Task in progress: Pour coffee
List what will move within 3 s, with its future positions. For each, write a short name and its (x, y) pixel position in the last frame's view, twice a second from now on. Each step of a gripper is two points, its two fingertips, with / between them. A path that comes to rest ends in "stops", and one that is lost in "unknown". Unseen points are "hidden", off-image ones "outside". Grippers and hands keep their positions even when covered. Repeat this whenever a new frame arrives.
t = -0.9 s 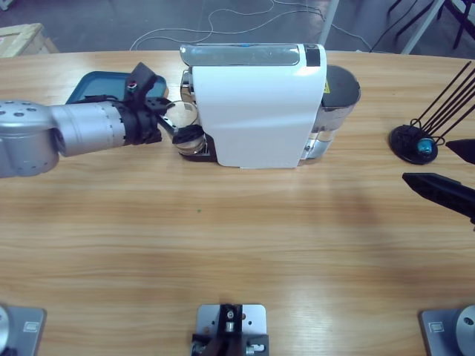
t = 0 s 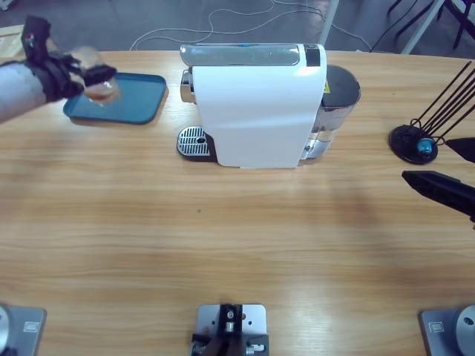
clear glass cup with coffee: (95, 76) (108, 86) (109, 88) (107, 88) stops
left gripper: (117, 70)/(95, 57) (128, 79)/(112, 66) (123, 85)/(103, 68) (92, 135)/(65, 109) (62, 186)/(27, 151) (75, 188)/(41, 155) (82, 190)/(47, 158)
right gripper: (402, 174)/(445, 143) (402, 173)/(445, 141) (402, 174)/(445, 142) (400, 176)/(444, 144) (399, 178)/(442, 145) (399, 178)/(442, 145) (390, 181)/(435, 150)

